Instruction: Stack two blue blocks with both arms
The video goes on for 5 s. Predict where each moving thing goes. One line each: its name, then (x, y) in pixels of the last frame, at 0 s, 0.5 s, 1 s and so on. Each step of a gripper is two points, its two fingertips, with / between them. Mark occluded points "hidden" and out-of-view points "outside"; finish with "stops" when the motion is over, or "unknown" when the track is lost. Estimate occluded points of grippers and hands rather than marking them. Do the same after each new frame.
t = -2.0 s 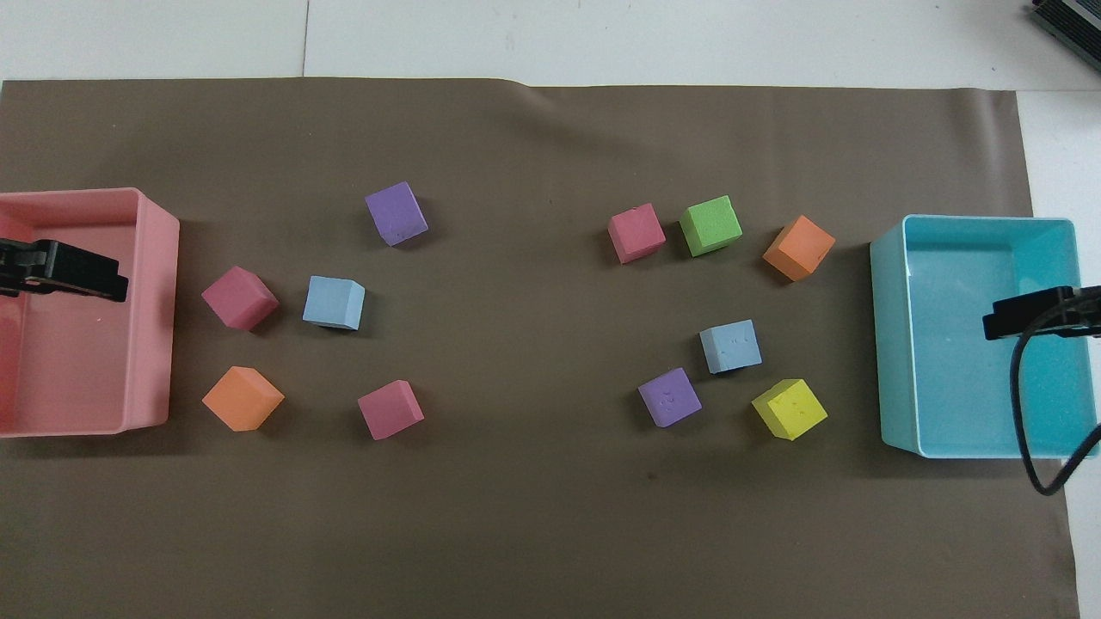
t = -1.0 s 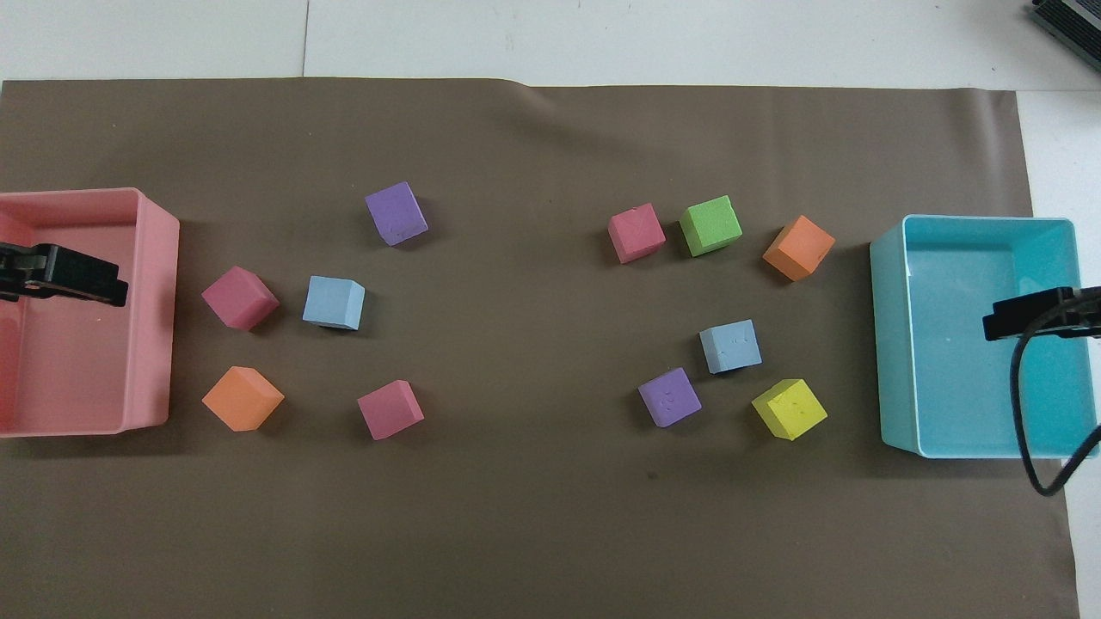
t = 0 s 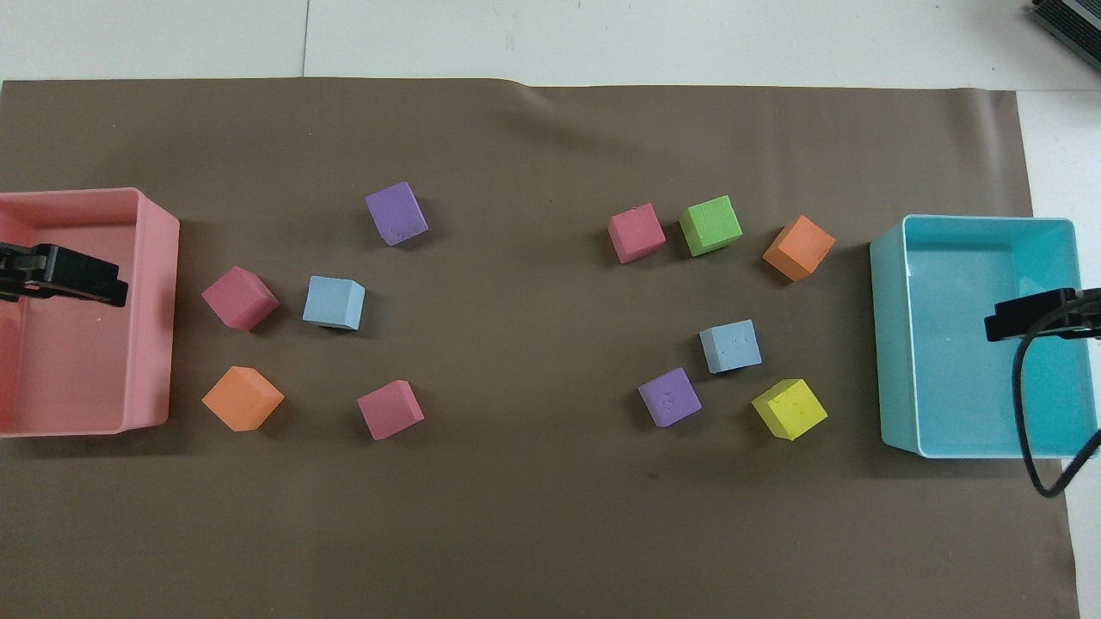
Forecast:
robot's right gripper: (1096, 325)/(995, 328) (1097, 326)/(996, 328) (1099, 326)/(999, 328) outside/(1002, 328) outside/(1002, 328) outside/(1003, 329) (1099, 330)/(999, 331) (990, 301)/(903, 309) (842, 278)/(769, 290) (774, 317)/(712, 323) (761, 322)/(703, 329)

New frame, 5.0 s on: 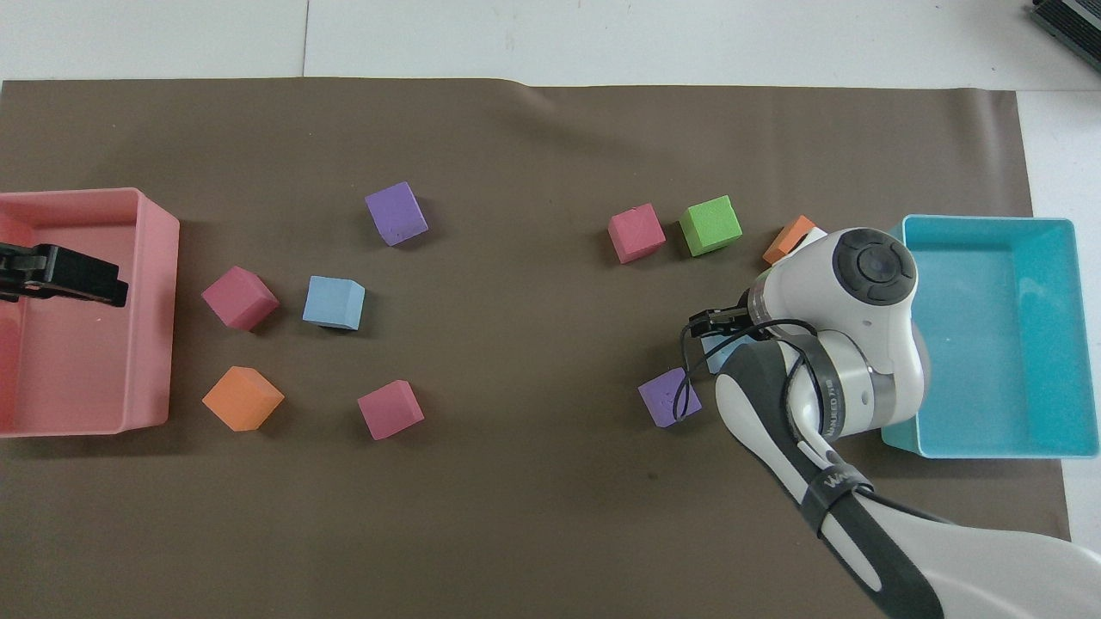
light blue block: (729, 346) (729, 346) (731, 344) (737, 341) (759, 337) (705, 322) (606, 314) (546, 320) (525, 327) stops
robot's right gripper: (762, 322)/(703, 328) (758, 327)/(701, 333) (746, 325)/(710, 329) (756, 311)/(719, 315) (789, 311)/(747, 315) (723, 291)/(682, 295) (622, 288)/(582, 287) (559, 303)/(522, 299) (546, 304)/(510, 300) (542, 311)/(506, 313) (540, 317)/(504, 318)

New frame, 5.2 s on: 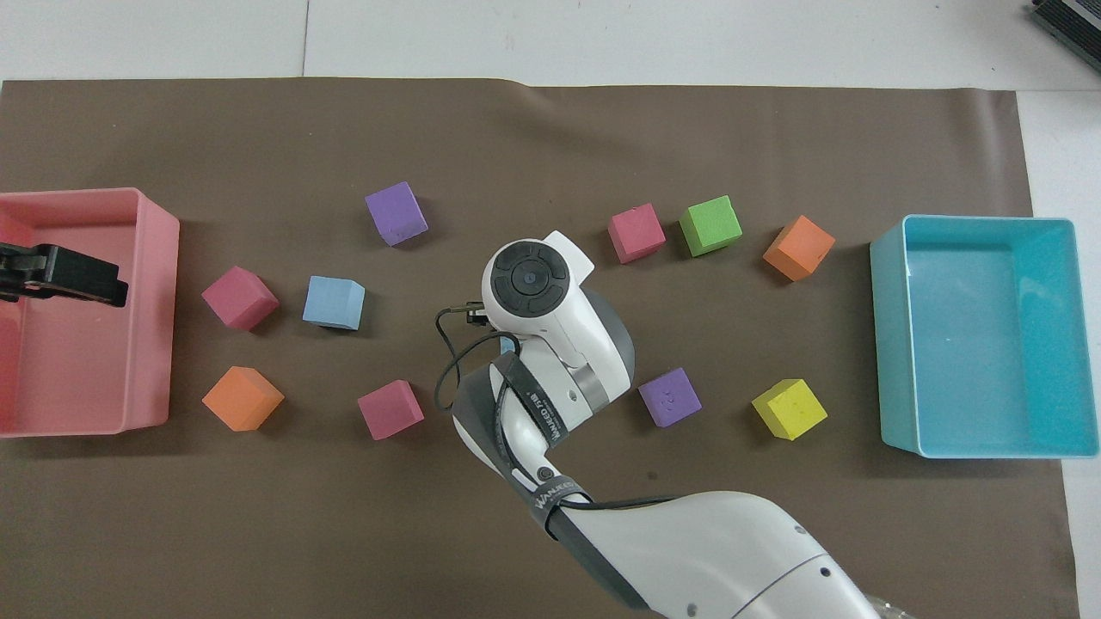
robot's left gripper: (115, 293)/(14, 290) (115, 293)/(14, 290) (118, 294)/(17, 290) (126, 288)/(25, 283) (129, 277)/(28, 271) (173, 263)/(78, 255) (259, 277)/(178, 265) (314, 279)/(242, 266) (336, 285)/(270, 273) (358, 303)/(297, 290) (362, 303)/(302, 290)
robot's right gripper: (540, 317)/(504, 318) (546, 317)/(501, 319) (571, 302)/(508, 301) (616, 294)/(545, 286) (663, 269)/(602, 268) (637, 290)/(615, 292) (604, 296)/(604, 296) (594, 304)/(593, 304) (566, 313)/(566, 313) stops

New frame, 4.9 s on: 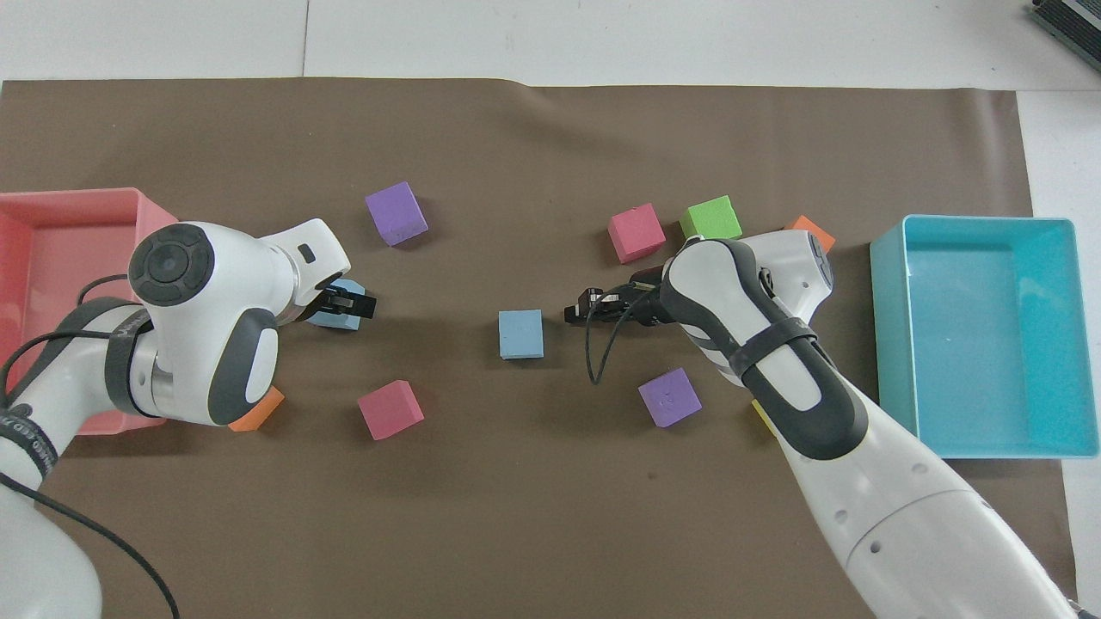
light blue block: (334, 303) (334, 303) (334, 303) (334, 303) (333, 301) (349, 296) (394, 296) (479, 311) (514, 320) hidden hidden
robot's left gripper: (361, 303)/(301, 290) (362, 306)/(304, 294) (363, 311)/(304, 299) (354, 309)/(316, 302) (352, 307)/(317, 300) (350, 301)/(311, 295) (404, 296)/(364, 292) (491, 317)/(451, 318) (532, 319)/(492, 322) (539, 326)/(500, 329) (547, 329)/(508, 332)

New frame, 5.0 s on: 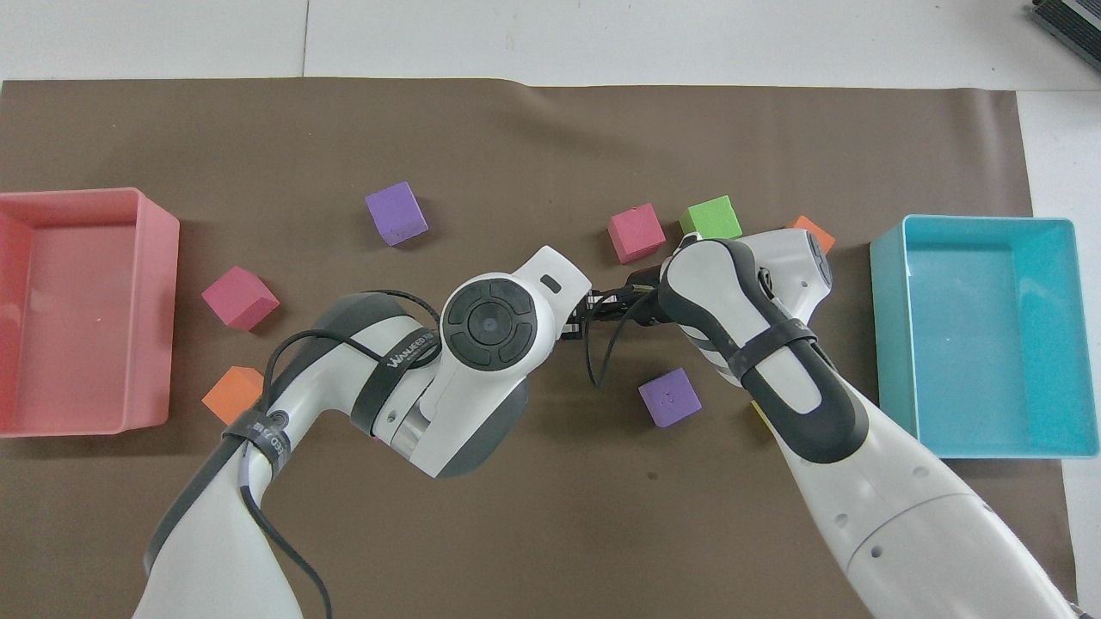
robot's left gripper: (547, 329)/(509, 331) (543, 332)/(505, 335) (542, 333)/(504, 336) (541, 333)/(504, 336) (544, 331)/(501, 335) (553, 329)/(489, 335) (556, 323)/(491, 328) (540, 312)/(469, 317) (397, 291)/(319, 290) (217, 264)/(133, 261) (103, 260)/(6, 250)
robot's right gripper: (567, 316)/(567, 316) (567, 316)/(567, 316) (567, 316)/(567, 316) (567, 316)/(567, 316) (567, 316)/(567, 316) (567, 316)/(567, 316) (573, 314)/(572, 313) (613, 287)/(601, 286) (721, 270)/(672, 268) (837, 255)/(774, 265) (967, 250)/(894, 255)

